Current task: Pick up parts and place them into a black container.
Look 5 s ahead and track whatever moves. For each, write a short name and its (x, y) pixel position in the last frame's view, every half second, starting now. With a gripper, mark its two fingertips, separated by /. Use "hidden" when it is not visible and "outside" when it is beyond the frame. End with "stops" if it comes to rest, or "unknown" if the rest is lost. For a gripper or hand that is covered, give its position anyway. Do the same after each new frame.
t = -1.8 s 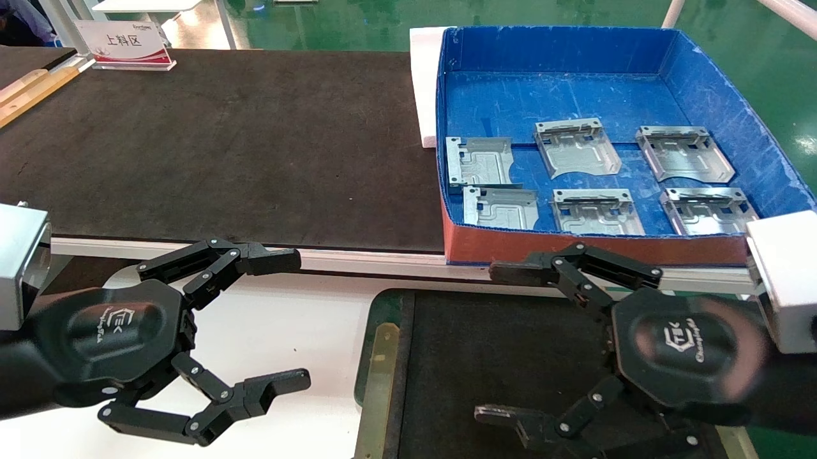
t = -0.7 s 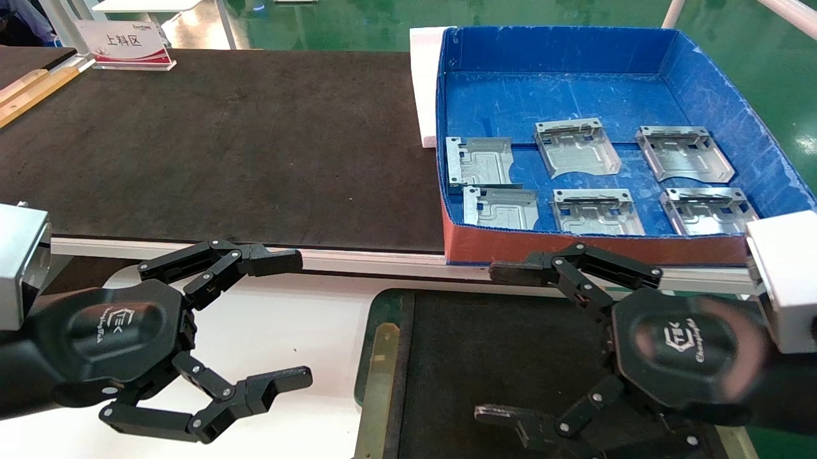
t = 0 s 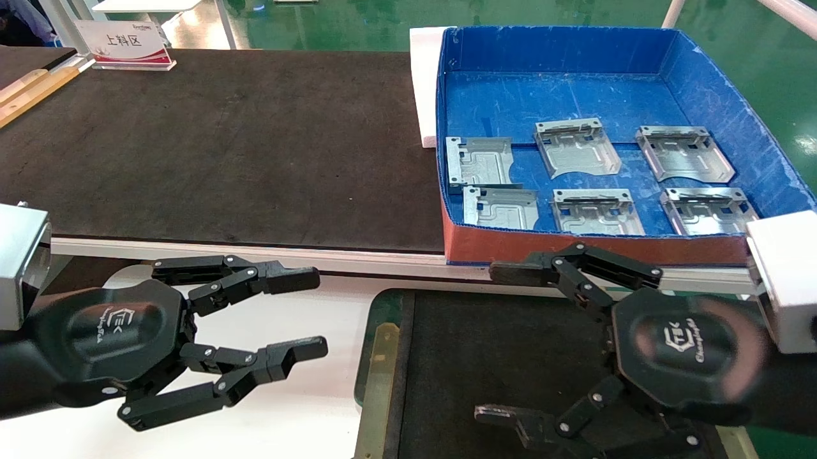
robot's left gripper: (296, 337)/(291, 278) (301, 315)/(299, 295) (301, 307)/(300, 302) (301, 307)/(300, 302) (301, 307)/(300, 302) (301, 307)/(300, 302) (301, 309)/(300, 301) (300, 322)/(297, 289) (292, 345)/(287, 272) (284, 359)/(278, 263) (283, 361)/(277, 262)
robot's right gripper: (498, 394)/(505, 288) (496, 277)/(520, 208) (549, 151)/(586, 111) (569, 92)/(613, 69) (547, 94)/(590, 83) (534, 115)/(577, 110) (532, 135)/(574, 131) (533, 148)/(575, 142) (535, 148)/(571, 143) (538, 149)/(559, 145) (539, 150)/(545, 149)

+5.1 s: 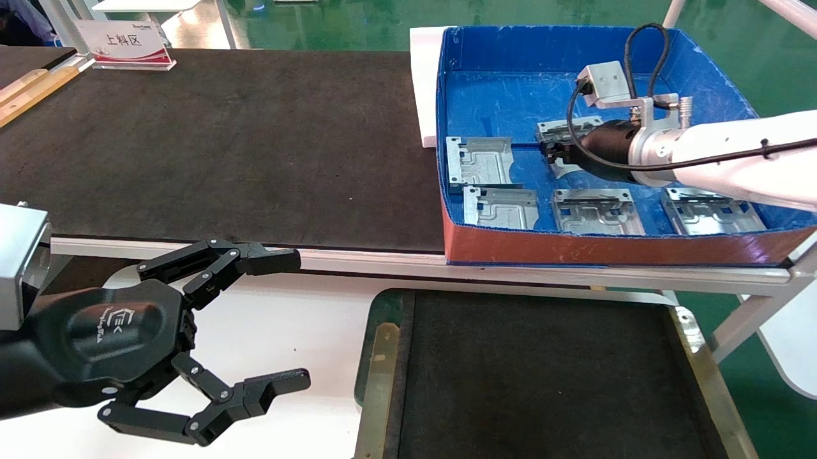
silver metal bracket: (578, 147) (580, 148) (580, 146) (573, 119) (542, 129) (491, 260) (451, 388) (441, 402) (451, 380) (460, 358) (446, 354)
robot's right gripper: (540, 150)/(545, 149) (546, 161)/(548, 160) (546, 159)/(548, 158) (542, 129)/(545, 129) (516, 155)/(518, 153) (477, 334)/(478, 330) (452, 452)/(452, 447) (444, 439)/(444, 436) (454, 409)/(454, 406) (447, 399)/(446, 396) (442, 394)/(442, 392)

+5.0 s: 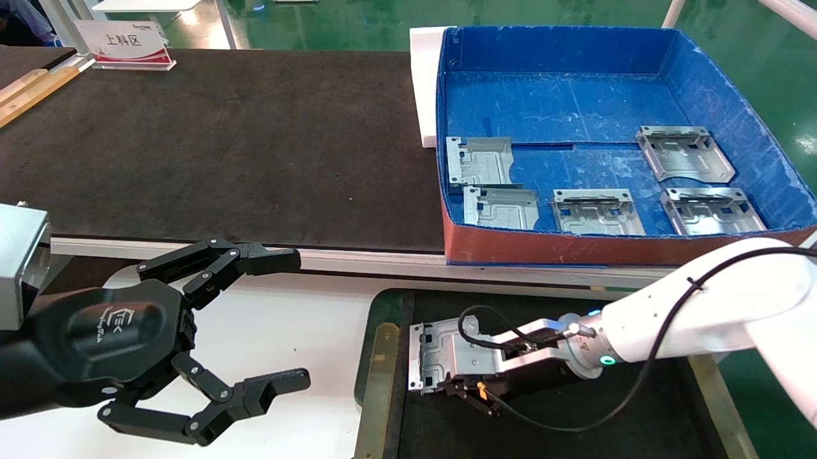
robot's right gripper: (442, 394)/(442, 392) (445, 394)/(445, 392) (446, 390)/(446, 387) (445, 381)/(445, 377) (429, 337)/(429, 316) (422, 290)/(425, 230) (429, 279)/(436, 201) (444, 299)/(453, 215) (462, 325)/(472, 236) (482, 362)/(491, 263) (499, 403)/(504, 294)

